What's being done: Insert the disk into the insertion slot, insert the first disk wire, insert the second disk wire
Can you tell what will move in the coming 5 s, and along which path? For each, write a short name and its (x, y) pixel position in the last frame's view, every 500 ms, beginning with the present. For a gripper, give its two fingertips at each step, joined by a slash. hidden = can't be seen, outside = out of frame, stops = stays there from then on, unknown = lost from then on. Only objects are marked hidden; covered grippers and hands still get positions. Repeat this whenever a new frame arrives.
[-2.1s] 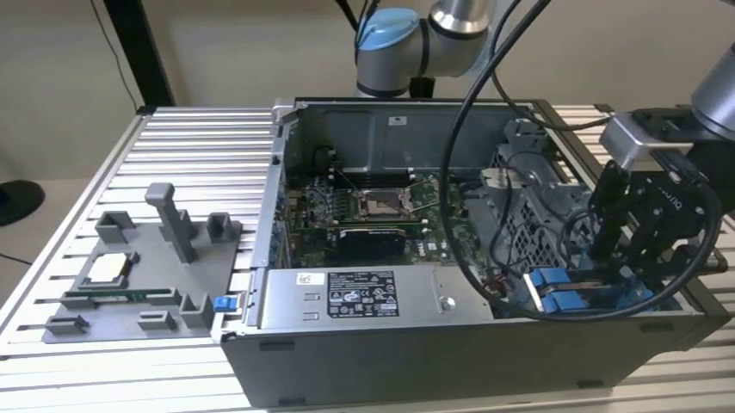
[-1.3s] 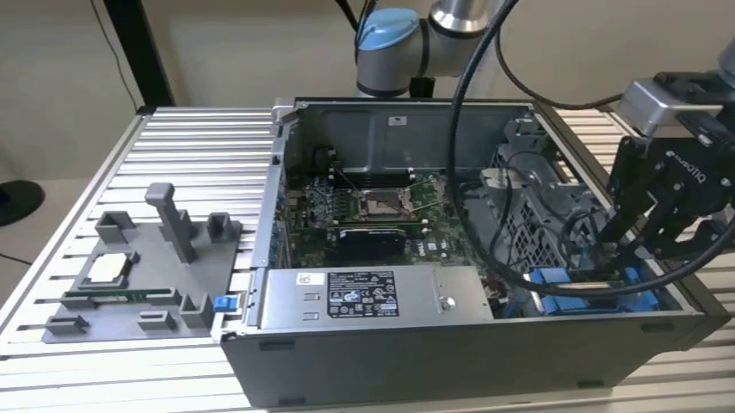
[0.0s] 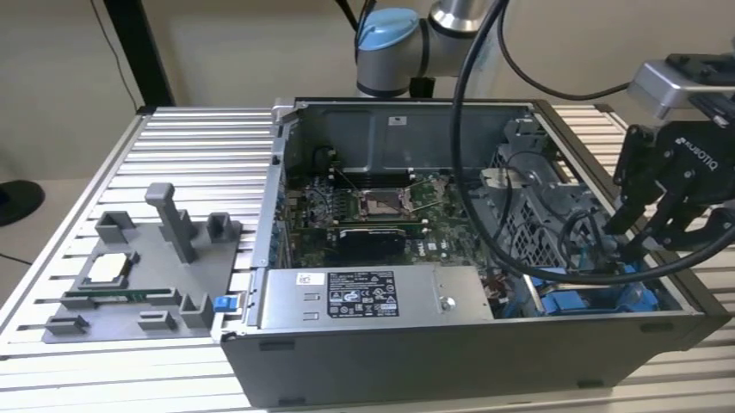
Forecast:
gripper: (607, 202)/(655, 269) (610, 202)/(659, 269) (616, 202)/(666, 268) (622, 202)/(672, 268) (624, 201)/(675, 268) (624, 202)/(675, 268) (624, 202)/(675, 268) (622, 200)/(671, 266) (622, 197)/(667, 266) (625, 200)/(669, 272) (626, 199)/(667, 273)

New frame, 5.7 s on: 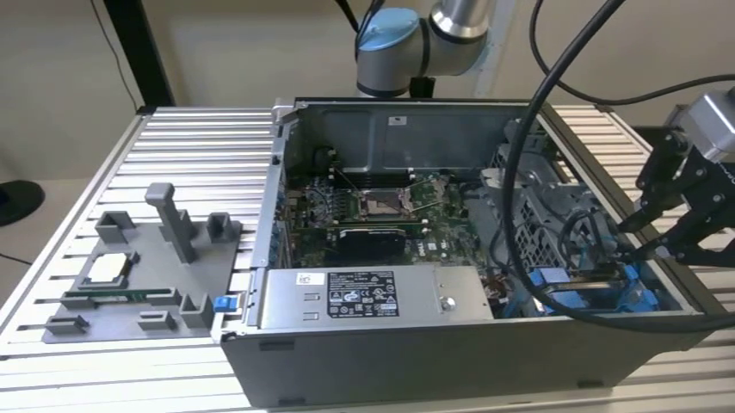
gripper: (623, 199)/(661, 274) (621, 203)/(657, 277) (619, 201)/(653, 276) (618, 202)/(652, 277) (618, 202)/(652, 277) (618, 202)/(652, 277) (625, 243)/(625, 243) (624, 243)/(624, 243) (624, 242)/(624, 242) (626, 236)/(626, 236) (628, 228)/(628, 228)

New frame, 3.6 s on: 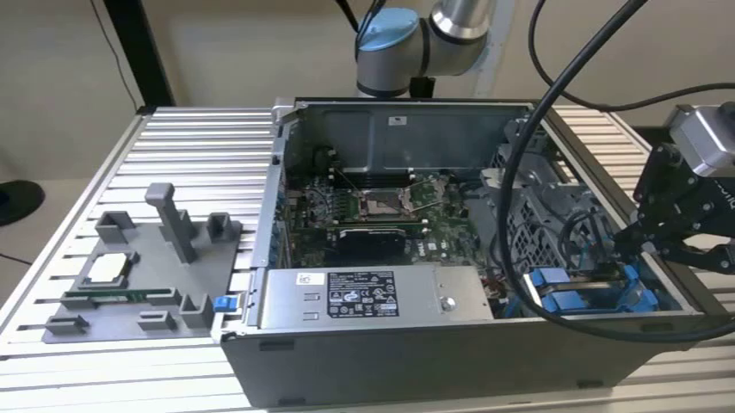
black disk cable: (580, 235) (580, 231) (579, 228) (579, 224) (577, 221) (575, 219) (573, 216) (570, 214) (568, 213) (564, 211) (560, 209)
gripper: (624, 243)/(624, 243) (625, 242)/(625, 242) (627, 235)/(627, 235) (628, 226)/(628, 226) (624, 219)/(624, 219) (619, 214)/(619, 214) (615, 212)/(615, 212) (611, 210)/(611, 210) (610, 209)/(610, 209) (601, 209)/(601, 209) (593, 206)/(593, 206)

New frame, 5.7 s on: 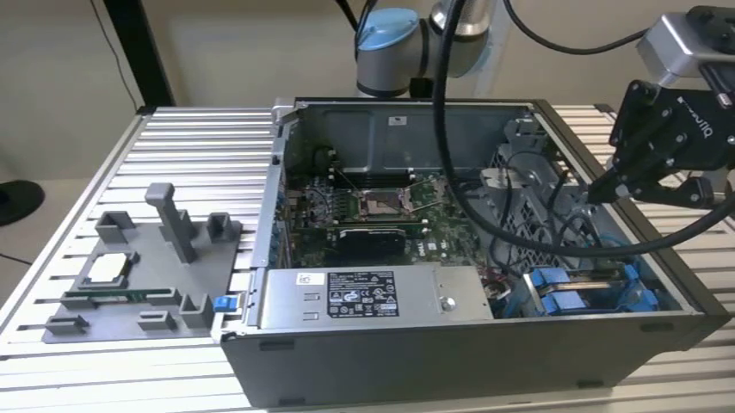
black disk cable: (560, 202) (561, 206) (562, 209) (563, 213) (565, 216) (567, 217) (569, 219) (570, 221) (570, 221) stops
gripper: (601, 193)/(601, 193) (602, 198)/(602, 198) (602, 206)/(602, 206) (602, 214)/(602, 214) (604, 219)/(604, 219) (605, 223)/(605, 223) (605, 225)/(605, 225) (605, 225)/(605, 225) (603, 227)/(603, 227) (600, 231)/(600, 231) (596, 232)/(596, 232)

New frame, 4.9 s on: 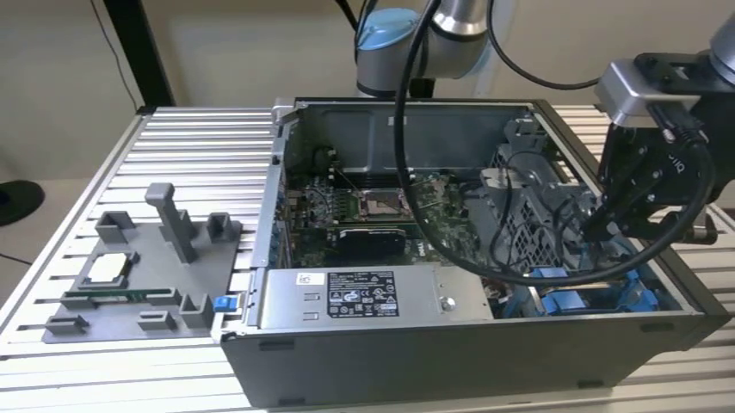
black disk cable: (565, 224) (565, 227) (566, 230) (566, 233) (566, 236) (567, 236) stops
gripper: (596, 231)/(596, 231) (595, 236)/(595, 236) (594, 241)/(594, 241) (593, 248)/(593, 248) (592, 255)/(592, 255) (593, 259)/(593, 259) (593, 259)/(593, 259) (593, 259)/(593, 259) (594, 259)/(594, 259) (597, 259)/(597, 259) (599, 260)/(599, 260)

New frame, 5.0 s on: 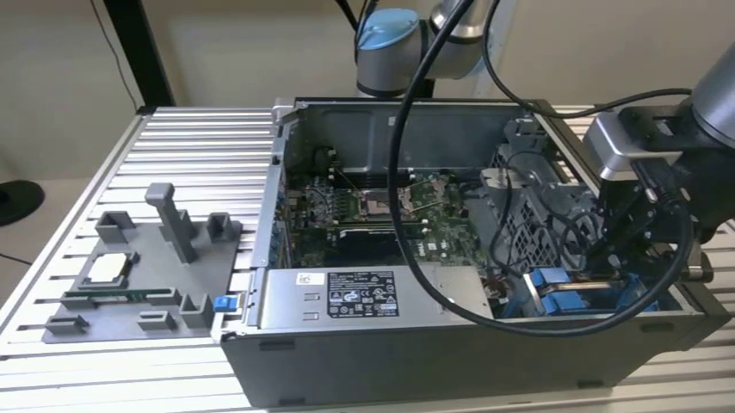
gripper: (599, 260)/(599, 260) (600, 260)/(600, 260) (599, 260)/(599, 260) (599, 260)/(599, 260) (599, 261)/(599, 261) (598, 262)/(598, 262) (598, 263)/(598, 263) (597, 265)/(597, 265) (595, 265)/(595, 265) (593, 266)/(593, 266) (589, 250)/(603, 278)

